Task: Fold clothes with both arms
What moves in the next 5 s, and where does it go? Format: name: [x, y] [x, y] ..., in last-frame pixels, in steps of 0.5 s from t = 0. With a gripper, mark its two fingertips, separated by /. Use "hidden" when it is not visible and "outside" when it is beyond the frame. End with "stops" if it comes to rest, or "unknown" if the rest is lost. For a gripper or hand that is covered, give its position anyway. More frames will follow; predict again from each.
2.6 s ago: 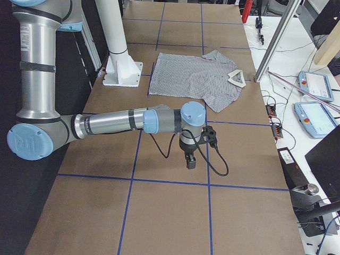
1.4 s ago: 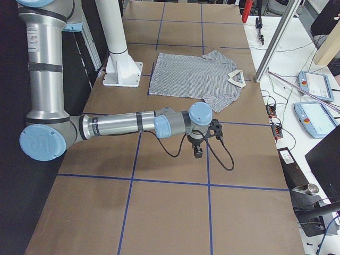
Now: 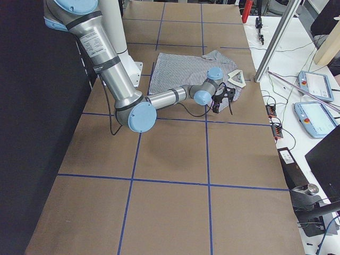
robot's left gripper: outside outside outside outside outside outside outside outside outside/[191, 2] [201, 19]/[200, 21] [207, 40]/[208, 44]
robot's right gripper: [220, 103]/[217, 113] [220, 106]/[217, 114] [219, 108]/[217, 114] [218, 109]/[218, 109] [215, 95]/[215, 95] [220, 87]/[220, 87] [222, 88]/[222, 88] [222, 87]/[221, 90] [222, 79]/[219, 88] [220, 85]/[216, 96] [216, 90]/[212, 102]

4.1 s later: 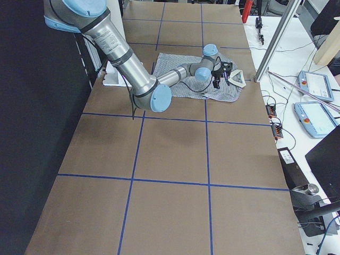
robot's left gripper: [195, 3]/[193, 6] [202, 26]/[202, 29] [210, 43]/[211, 48] [213, 48]/[214, 52] [214, 50]/[214, 53] stops
robot's right gripper: [222, 79]/[219, 89] [218, 87]/[214, 98] [215, 90]/[212, 102] stops

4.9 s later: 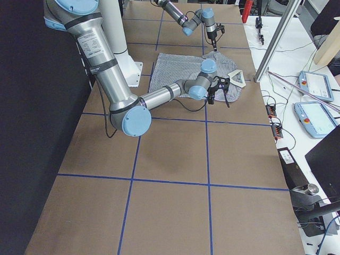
robot's left gripper: [216, 52]/[216, 52] [217, 52]/[217, 52] [217, 59]/[217, 59] [218, 61]/[219, 61] [218, 62]/[218, 63] [214, 57]/[215, 60] [204, 50]/[205, 53] stops
robot's right gripper: [215, 92]/[212, 103] [215, 91]/[212, 103] [215, 92]/[212, 104] [215, 93]/[212, 104] [215, 91]/[212, 103] [209, 81]/[206, 93] [185, 75]/[180, 85] [164, 78]/[157, 87] [158, 86]/[151, 93] [155, 89]/[150, 94] [154, 91]/[149, 96]

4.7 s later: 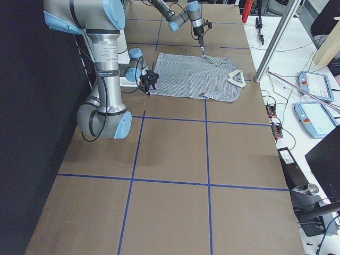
robot's left gripper: [203, 49]/[203, 52] [203, 49]/[203, 52] [202, 50]/[203, 52] [189, 49]/[191, 52] [172, 49]/[173, 52] [163, 51]/[164, 55] [161, 52]/[163, 56] [161, 53]/[162, 56] [161, 53]/[162, 56] [161, 55]/[161, 55] [157, 51]/[157, 51]
robot's right gripper: [155, 90]/[150, 95] [153, 92]/[150, 95] [151, 92]/[151, 92] [151, 88]/[151, 88] stops

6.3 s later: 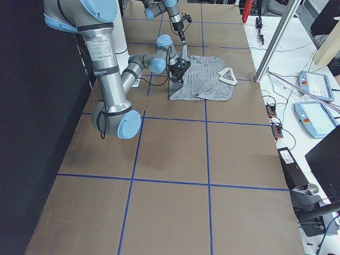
striped polo shirt: [201, 79] [205, 79] [207, 79] stops
robot's left gripper: [185, 46]/[185, 46] [204, 45]/[205, 45] [211, 49]/[211, 49] [213, 51]/[213, 51] [214, 53]/[214, 53] [214, 54]/[214, 54] stops
robot's right gripper: [182, 83]/[182, 83] [206, 86]/[205, 86] [216, 89]/[216, 89] [220, 93]/[220, 93] [220, 97]/[220, 97] [220, 98]/[220, 98] [220, 98]/[220, 98] [221, 97]/[221, 97] [223, 97]/[223, 97] [224, 97]/[224, 98] [226, 98]/[225, 99]

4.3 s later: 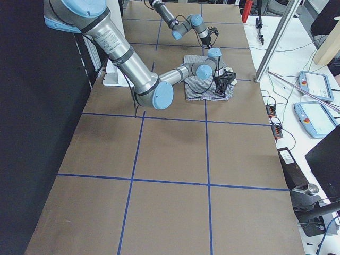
striped polo shirt: [209, 79] [209, 79] [209, 79] [209, 79] [209, 79] [209, 79] [209, 79] [209, 79] [206, 79] [197, 82] [188, 85]
robot's right gripper: [224, 97]/[224, 97] [225, 99]/[225, 99] [227, 94]/[224, 99] [221, 86]/[215, 95] [202, 89]/[195, 98] [195, 92]/[188, 100] [194, 95]/[189, 101] [192, 98]/[190, 101] [190, 99]/[190, 99] [181, 94]/[181, 94] [155, 90]/[155, 90]

